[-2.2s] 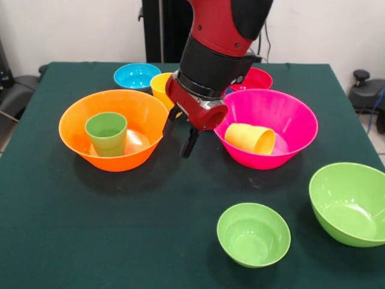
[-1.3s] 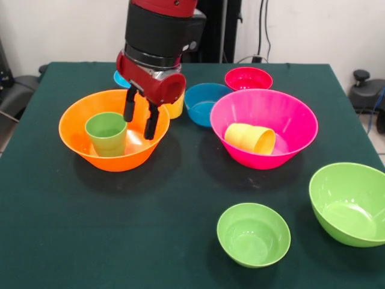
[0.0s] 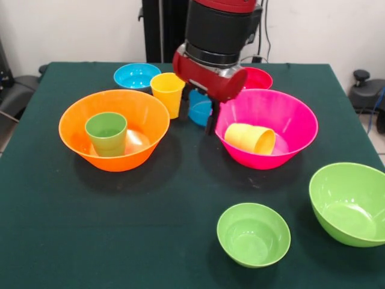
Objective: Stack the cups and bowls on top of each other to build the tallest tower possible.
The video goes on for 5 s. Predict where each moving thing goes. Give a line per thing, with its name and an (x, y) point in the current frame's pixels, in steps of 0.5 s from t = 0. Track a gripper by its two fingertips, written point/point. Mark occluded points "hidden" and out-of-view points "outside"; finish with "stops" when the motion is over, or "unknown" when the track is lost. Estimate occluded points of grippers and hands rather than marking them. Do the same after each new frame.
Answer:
gripper: (206, 136)/(187, 124) (246, 144)/(226, 132) (257, 152)/(236, 141) (242, 152)/(222, 140) (238, 155)/(219, 143) (252, 156)/(232, 143) (256, 153)/(238, 138) (249, 157)/(232, 141) (248, 164)/(232, 147) (250, 170)/(237, 151) (259, 170)/(249, 150)

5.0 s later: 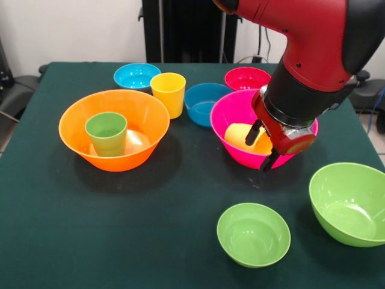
large pink bowl: (264, 128) (264, 128) (264, 128) (263, 125) (258, 123) (256, 122) (264, 123) (270, 123) stops
yellow cup: (251, 140) (251, 140) (251, 140) (249, 141) (246, 142) (245, 141) (255, 133) (269, 127) (277, 125) stops
gripper: (259, 170)/(249, 150) (264, 167)/(254, 147) (261, 172)/(250, 153) (254, 183)/(244, 163) (249, 195)/(238, 175) (246, 196)/(236, 177) (246, 192)/(236, 173) (256, 149)/(247, 129) (267, 113)/(257, 92) (268, 116)/(258, 96) (272, 123)/(262, 103)

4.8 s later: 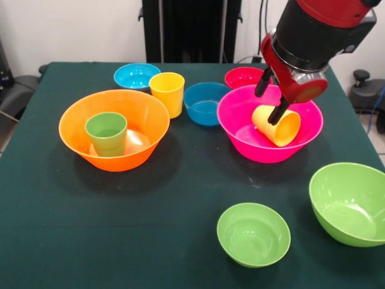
yellow cup: (277, 125) (277, 125) (277, 125) (277, 125) (276, 126) (275, 126) (277, 125) (278, 125) (272, 126) (259, 129) (256, 129)
gripper: (268, 121)/(258, 101) (278, 125)/(267, 105) (278, 132)/(267, 113) (264, 141)/(255, 122) (253, 146)/(245, 127) (252, 149)/(243, 130) (251, 153)/(243, 133) (252, 167)/(243, 148) (247, 176)/(238, 156) (244, 178)/(235, 159) (251, 167)/(242, 147)

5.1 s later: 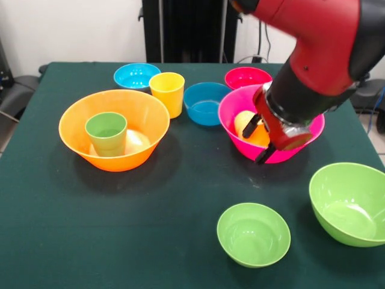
gripper: (255, 162)/(246, 142) (263, 145)/(253, 124) (265, 143)/(255, 123) (272, 146)/(265, 126) (276, 147)/(269, 127) (277, 150)/(270, 130) (279, 167)/(272, 146) (271, 177)/(265, 157) (268, 179)/(263, 158) (269, 166)/(264, 146) (283, 142)/(277, 122)

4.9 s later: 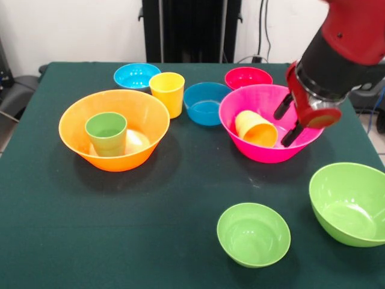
large pink bowl: (272, 123) (272, 123) (272, 123) (272, 123) (272, 123) (272, 123) (272, 123) (272, 123) (264, 119) (260, 117) (260, 117)
yellow cup: (257, 129) (257, 129) (257, 129) (257, 129) (257, 129) (257, 129) (257, 129) (257, 129) (248, 131) stops
gripper: (280, 144)/(275, 124) (288, 136)/(282, 116) (278, 123)/(274, 104) (273, 119)/(269, 101) (270, 124)/(266, 105) (259, 141)/(255, 123) (248, 149)/(245, 131) (245, 157)/(242, 139) (250, 173)/(245, 155) (253, 177)/(248, 158) (253, 177)/(248, 158)

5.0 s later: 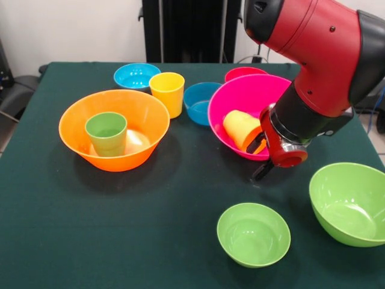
large pink bowl: (260, 117) (264, 126) stops
gripper: (253, 177)/(248, 158) (258, 173)/(252, 154) (259, 169)/(254, 150) (257, 168)/(252, 149) (257, 168)/(251, 149) (257, 168)/(251, 149) (254, 158)/(254, 158) stops

